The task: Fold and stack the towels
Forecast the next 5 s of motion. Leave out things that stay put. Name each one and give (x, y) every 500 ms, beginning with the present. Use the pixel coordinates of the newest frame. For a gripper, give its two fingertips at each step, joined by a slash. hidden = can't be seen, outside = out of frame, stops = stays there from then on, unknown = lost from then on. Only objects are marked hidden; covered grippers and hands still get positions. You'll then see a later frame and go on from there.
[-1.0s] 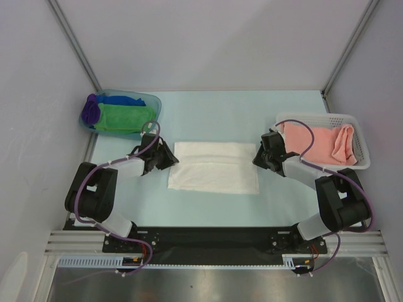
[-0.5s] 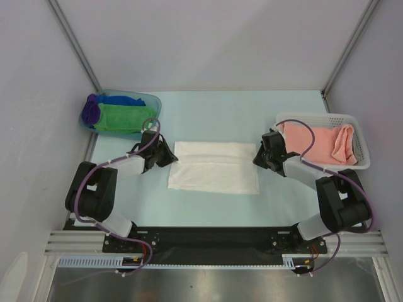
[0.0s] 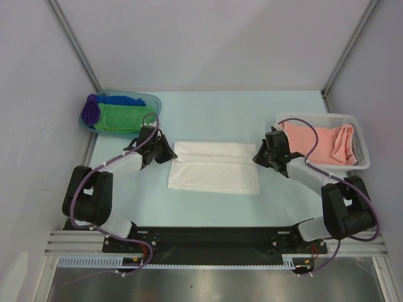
white towel: (214, 168) (214, 170) (215, 173) stops
robot's left gripper: (176, 156)/(176, 156) (172, 155)/(172, 155) (172, 169)/(172, 169) (172, 170)/(172, 170) (172, 167)/(172, 167) (172, 177)/(172, 177) (173, 183)/(173, 183) (167, 182)/(172, 180) (179, 173)/(183, 173) (180, 188)/(183, 187) (181, 183)/(184, 182)
robot's right gripper: (254, 159)/(255, 159) (255, 162)/(255, 162) (256, 173)/(257, 173) (258, 179)/(258, 179) (258, 175)/(259, 175) (257, 189)/(257, 189) (257, 196)/(257, 196) (254, 193)/(264, 197) (258, 183)/(269, 188) (251, 177)/(261, 180) (251, 177)/(251, 178)

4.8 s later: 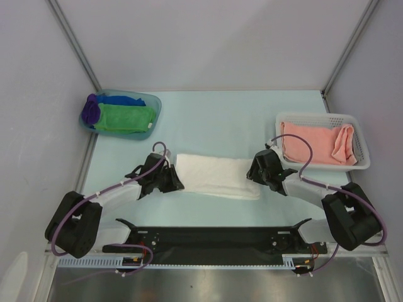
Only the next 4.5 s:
white towel: (216, 177) (216, 175) (230, 165) (257, 150) (281, 139) (299, 132) (307, 134) (314, 135) (322, 140) (324, 142)
robot's left gripper: (181, 188)/(183, 187) (184, 161)/(187, 161) (182, 162)/(185, 162) (183, 166)/(185, 166) (185, 167)/(187, 168) (186, 169)/(188, 169) (187, 170)/(189, 171) (188, 172)/(190, 172) (188, 172)/(190, 172) (185, 169)/(189, 169)
robot's right gripper: (248, 174)/(255, 177) (251, 177)/(251, 177) (260, 145)/(260, 145) (284, 128)/(284, 128) (321, 119)/(321, 119) (337, 120)/(337, 120) (347, 124)/(347, 124) (354, 128)/(354, 128) (352, 129)/(360, 130) (317, 112)/(339, 120)

